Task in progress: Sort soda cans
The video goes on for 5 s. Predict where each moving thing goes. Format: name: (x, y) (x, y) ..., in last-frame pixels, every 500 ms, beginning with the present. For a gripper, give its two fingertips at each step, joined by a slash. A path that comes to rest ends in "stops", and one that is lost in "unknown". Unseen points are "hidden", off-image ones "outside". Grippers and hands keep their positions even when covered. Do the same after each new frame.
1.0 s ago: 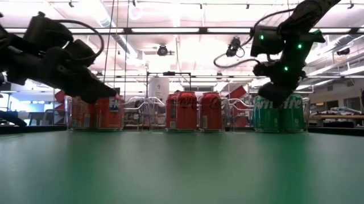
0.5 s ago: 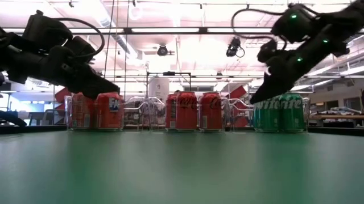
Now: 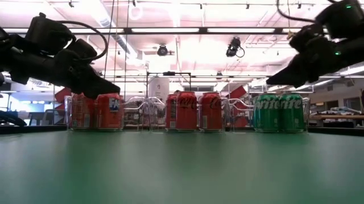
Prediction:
robot's left gripper: (119, 89)/(119, 89) (121, 85)/(121, 85) (120, 61)/(120, 61) (109, 46)/(109, 46) (100, 43)/(100, 43) (99, 45)/(99, 45) (99, 53)/(99, 53) stops
robot's right gripper: (265, 82)/(265, 82) (283, 59)/(283, 59) (281, 64)/(281, 64) (280, 65)/(280, 65) (282, 72)/(282, 72) (278, 66)/(278, 66) stops

